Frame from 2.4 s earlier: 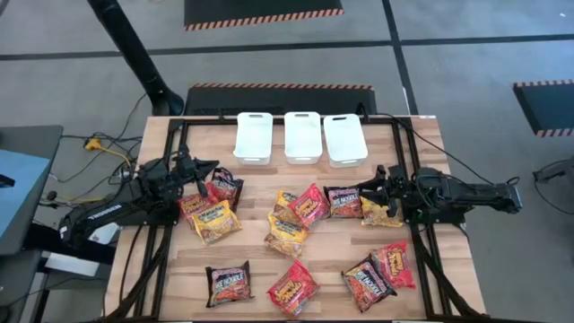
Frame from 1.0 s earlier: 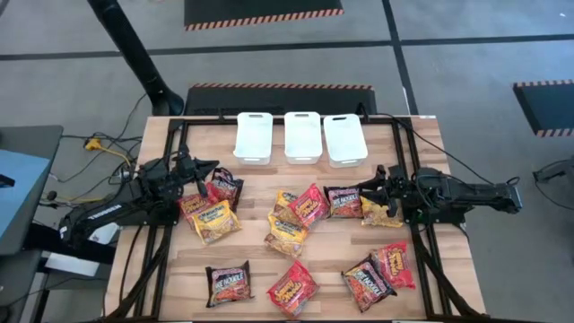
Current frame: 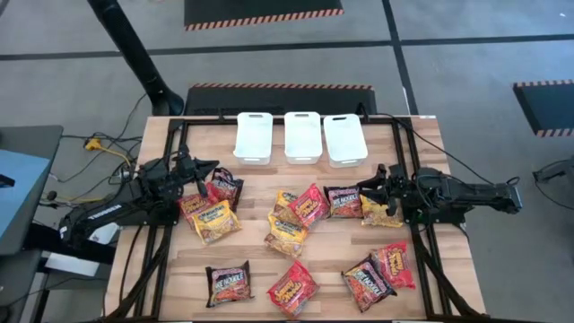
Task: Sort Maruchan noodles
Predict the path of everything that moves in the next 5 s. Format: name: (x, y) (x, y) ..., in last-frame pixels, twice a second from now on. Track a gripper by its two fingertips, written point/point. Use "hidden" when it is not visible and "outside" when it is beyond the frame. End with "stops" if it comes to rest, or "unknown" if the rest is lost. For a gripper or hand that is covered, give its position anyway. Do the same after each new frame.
robot's right gripper: (359, 192)/(357, 184) (367, 185)/(365, 171) (380, 163)/(381, 147) (347, 151)/(351, 135) (325, 158)/(327, 143) (309, 172)/(307, 157) (305, 187)/(302, 174) (304, 199)/(300, 187) (305, 204)/(300, 192) (305, 211)/(301, 199) (303, 207)/(302, 205)

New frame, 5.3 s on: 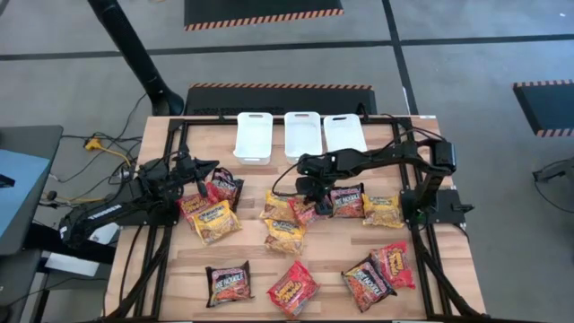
red noodle packet: (308, 208) (302, 193) (307, 170) (322, 144) (336, 127) (342, 120) (342, 121) (342, 125) stops
robot's right gripper: (303, 203)/(303, 202) (298, 191)/(298, 191) (298, 163)/(298, 163) (322, 136)/(322, 136) (337, 116)/(337, 116) (339, 116)/(339, 115) (338, 117)/(339, 115) (341, 116)/(345, 109) (333, 123)/(338, 114) (319, 154)/(323, 144) (313, 189)/(316, 178)

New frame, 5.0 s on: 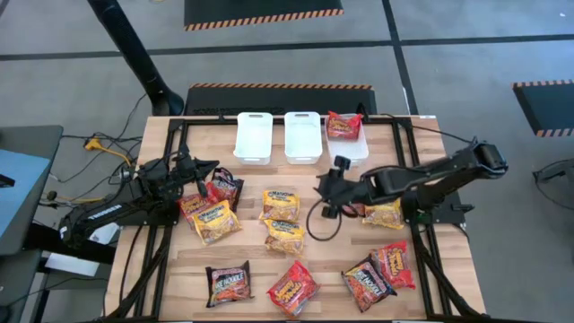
robot's left gripper: (219, 162)/(219, 162) (219, 163)/(219, 163) (218, 160)/(221, 166) (219, 165)/(220, 173) (204, 166)/(204, 174) (213, 176)/(215, 183) (212, 188)/(214, 195) (213, 201)/(215, 208) (216, 205)/(219, 213) (217, 207)/(220, 215) (219, 213)/(220, 214)
robot's right gripper: (313, 189)/(316, 178) (313, 206)/(317, 195) (314, 211)/(317, 199) (314, 210)/(317, 198) (314, 210)/(317, 198) (314, 210)/(317, 198) (314, 210)/(316, 199) (312, 215)/(314, 203) stops

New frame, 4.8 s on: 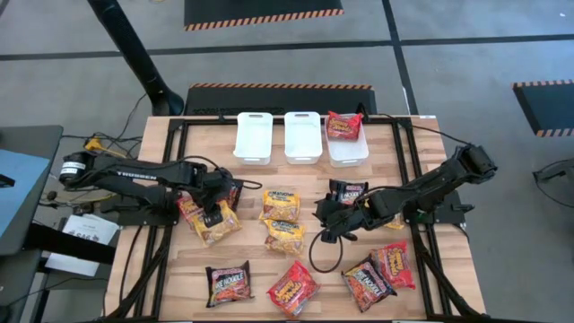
yellow noodle packet: (216, 223) (222, 226) (229, 227) (229, 227) (230, 226) (231, 227) (241, 240) (243, 248) (244, 233) (246, 218) (251, 186)
robot's left gripper: (217, 209)/(219, 214) (225, 215)/(225, 215) (234, 216)/(234, 216) (236, 216)/(236, 216) (235, 216)/(235, 219) (233, 219)/(234, 226) (241, 231)/(241, 237) (244, 240)/(244, 240) (250, 230)/(250, 230) (251, 213)/(251, 213) (255, 183)/(255, 183)

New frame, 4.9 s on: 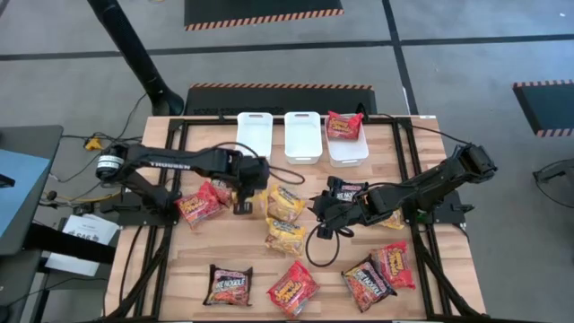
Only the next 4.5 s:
yellow noodle packet: (250, 195) (256, 150) (254, 122) stops
robot's left gripper: (254, 192)/(254, 192) (258, 140)/(258, 140) (251, 103)/(251, 103) (255, 110)/(255, 110) (255, 110)/(256, 110) (252, 106)/(254, 110) (256, 120)/(258, 125) (260, 155)/(261, 161) (250, 171)/(250, 177) (251, 171)/(251, 177)
robot's right gripper: (307, 209)/(309, 200) (307, 209)/(309, 200) (307, 209)/(309, 200) (307, 208)/(309, 199) (307, 208)/(309, 199) (307, 208)/(309, 199) (312, 204)/(315, 190) (337, 197)/(343, 183) (343, 202)/(348, 190) (344, 206)/(350, 196)

